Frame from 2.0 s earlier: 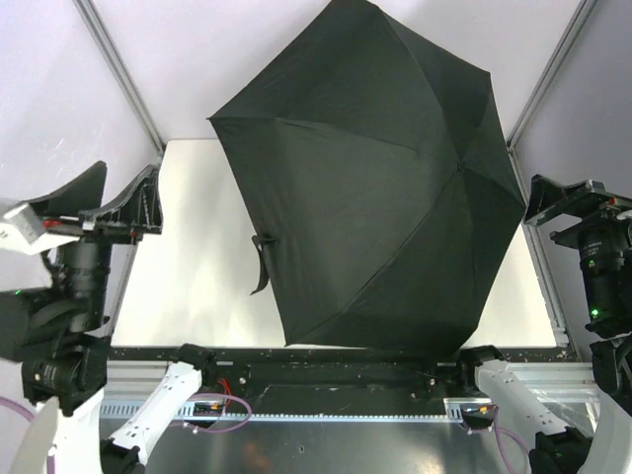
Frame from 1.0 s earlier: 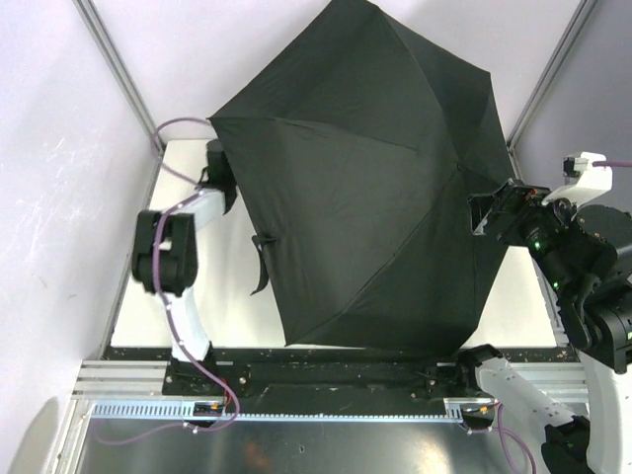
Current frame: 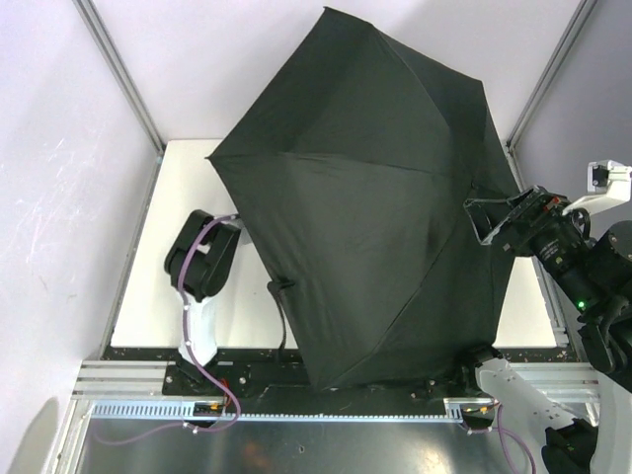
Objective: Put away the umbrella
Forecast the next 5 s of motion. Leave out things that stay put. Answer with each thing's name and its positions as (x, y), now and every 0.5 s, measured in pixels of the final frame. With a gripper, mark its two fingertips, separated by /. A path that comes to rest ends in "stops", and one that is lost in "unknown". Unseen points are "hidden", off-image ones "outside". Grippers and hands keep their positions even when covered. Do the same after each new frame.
black folding umbrella: (367, 201) (359, 194) (372, 177) (346, 145) (304, 125) (308, 120) (325, 119) (327, 124) (336, 136) stops
robot's left gripper: (358, 205)/(369, 207) (354, 197)/(371, 214) (369, 188)/(379, 197) (336, 201)/(337, 201) (312, 208)/(313, 208) (318, 215)/(318, 215) (333, 226)/(334, 226) (331, 233)/(331, 233) (329, 241)/(332, 243) (322, 246)/(332, 250) (334, 248)/(335, 248)
robot's right gripper: (467, 198)/(503, 205) (472, 205)/(509, 209) (472, 201)/(509, 204) (457, 203)/(494, 204) (512, 223)/(558, 244) (384, 248)/(405, 256) (323, 183)/(330, 193) (319, 153)/(324, 160) (307, 155)/(307, 156) (311, 155)/(312, 155) (321, 137)/(323, 141)

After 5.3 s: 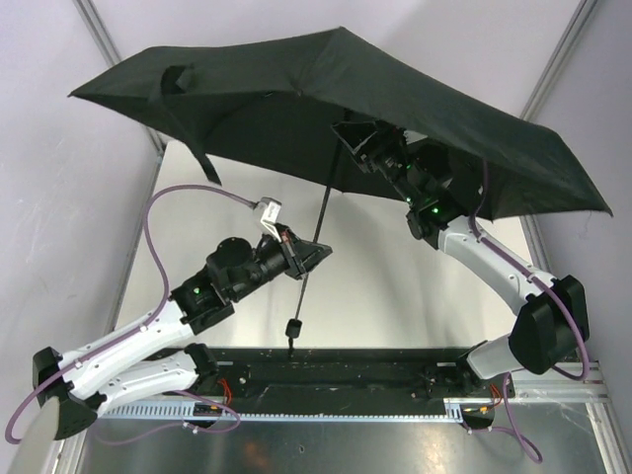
black folding umbrella: (341, 138) (325, 129) (326, 132) (326, 134) (329, 130) (322, 126) (323, 123) (320, 130) (319, 129) (321, 122) (322, 116)
robot's left gripper: (328, 246)/(329, 246) (324, 242)/(325, 242) (327, 244)/(328, 244) (326, 241)/(327, 241) (328, 236)/(328, 237) (318, 255)/(329, 258) (321, 267)/(330, 271) (334, 268)/(350, 276) (350, 271)/(351, 272) (354, 269)/(355, 269) (358, 268)/(359, 269)
robot's right gripper: (334, 122)/(342, 136) (337, 108)/(341, 123) (325, 96)/(327, 104) (329, 98)/(329, 100) (329, 118)/(329, 121) (324, 114)/(323, 116) (328, 108)/(328, 110) (312, 111)/(317, 113) (309, 117)/(318, 118) (323, 126)/(342, 131) (327, 120)/(323, 134)

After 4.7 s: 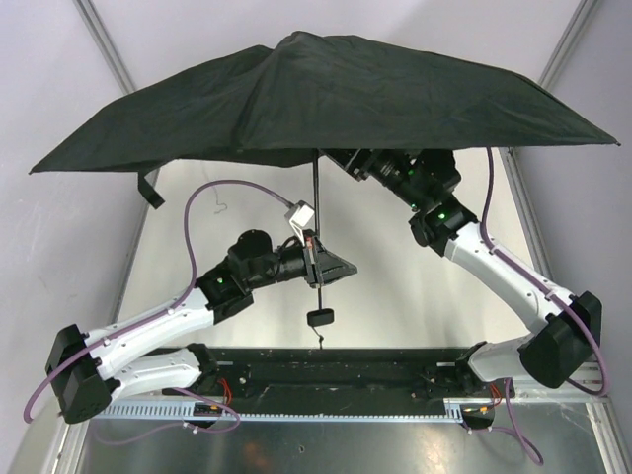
black folding umbrella: (322, 118) (322, 115) (324, 110) (325, 113) (327, 112) (329, 105) (352, 108) (336, 139) (327, 163) (320, 165) (324, 168)
robot's left gripper: (356, 267)/(356, 267) (360, 271)/(360, 271) (361, 269)/(361, 269) (361, 272)/(361, 272) (357, 270)/(360, 274) (345, 288)/(346, 288) (342, 284)/(342, 284) (344, 250)/(345, 250) (346, 252)/(346, 252) (345, 253)/(346, 253) (343, 258)/(344, 259)
robot's right gripper: (315, 137)/(324, 146) (321, 112)/(315, 125) (315, 98)/(310, 106) (319, 93)/(313, 100) (318, 92)/(318, 93) (319, 87)/(320, 89) (359, 110)/(361, 111) (317, 177)/(318, 178) (316, 180)/(318, 181) (317, 181)/(318, 182) (320, 186)/(321, 187)

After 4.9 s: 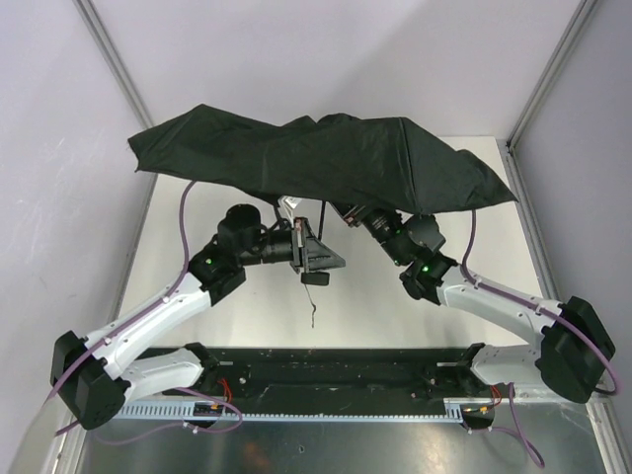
black folding umbrella: (320, 170) (355, 157) (414, 175) (424, 189) (400, 195) (355, 199) (359, 192) (358, 189) (339, 202) (369, 185) (398, 175)
robot's left gripper: (343, 258)/(344, 258) (314, 265)/(322, 278) (271, 249)/(278, 281) (243, 227)/(266, 237) (304, 211)/(305, 211) (318, 203)/(324, 210) (276, 206)/(292, 225) (300, 205)/(307, 223) (341, 200)/(343, 202) (295, 230)/(301, 259) (328, 187)/(339, 199)
robot's right gripper: (319, 186)/(320, 187) (351, 170)/(352, 170) (386, 167)/(387, 164) (386, 182)/(386, 178) (370, 195)/(370, 191) (346, 214)/(346, 211) (363, 199)/(365, 197) (366, 200)/(369, 198) (351, 222)/(353, 220) (374, 204)/(378, 203) (375, 206)/(380, 204)

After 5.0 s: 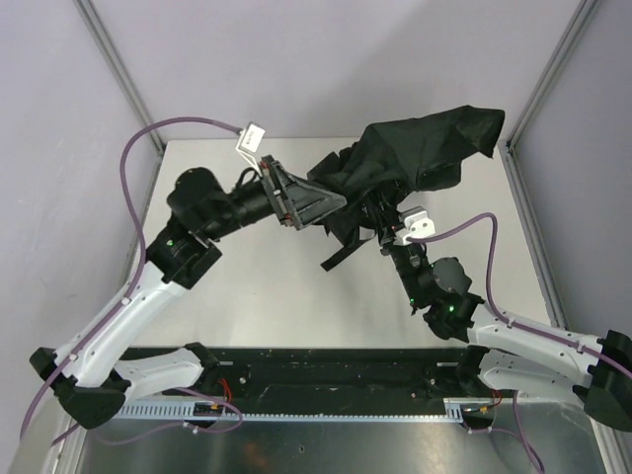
black folding umbrella: (400, 174) (406, 172) (401, 174) (391, 176) (390, 176) (393, 189) (409, 203) (388, 215) (362, 223) (353, 229) (345, 232)
robot's left gripper: (331, 189)/(344, 197) (329, 186)/(348, 189) (336, 200)/(339, 201) (299, 222)/(300, 224) (302, 233)/(308, 247) (304, 212)/(317, 219) (350, 190)/(351, 190) (329, 226)/(335, 247) (277, 195)/(293, 208) (323, 196)/(339, 198) (339, 194)/(341, 195)
robot's right gripper: (377, 205)/(382, 203) (379, 205)/(384, 204) (382, 205)/(387, 203) (393, 189)/(398, 189) (405, 185)/(408, 184) (412, 194)/(413, 192) (395, 214)/(395, 212) (380, 228)/(381, 223) (375, 231)/(376, 227) (372, 238)/(374, 233) (363, 251)/(371, 234)

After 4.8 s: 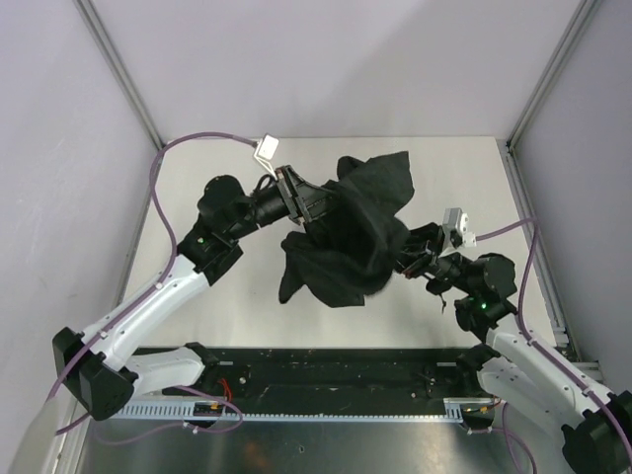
black folding umbrella: (349, 231) (342, 234) (338, 237) (340, 246) (340, 256) (332, 262) (322, 273) (329, 274) (334, 272) (341, 272) (356, 271)
robot's left gripper: (342, 197)/(347, 197) (326, 197)/(328, 201) (336, 217)/(336, 225) (352, 221)/(351, 230) (346, 230)/(344, 238) (348, 223)/(346, 230) (353, 241)/(350, 248) (376, 252)/(373, 258) (385, 262)/(381, 269) (378, 224)/(372, 256) (305, 176)/(325, 190)
robot's right gripper: (368, 241)/(370, 236) (371, 269)/(389, 242) (367, 253)/(378, 235) (343, 255)/(350, 244) (390, 286)/(408, 260) (363, 270)/(378, 250) (343, 261)/(363, 237) (332, 274)/(346, 245) (330, 284)/(334, 251) (338, 256)/(343, 244) (358, 244)/(366, 240)

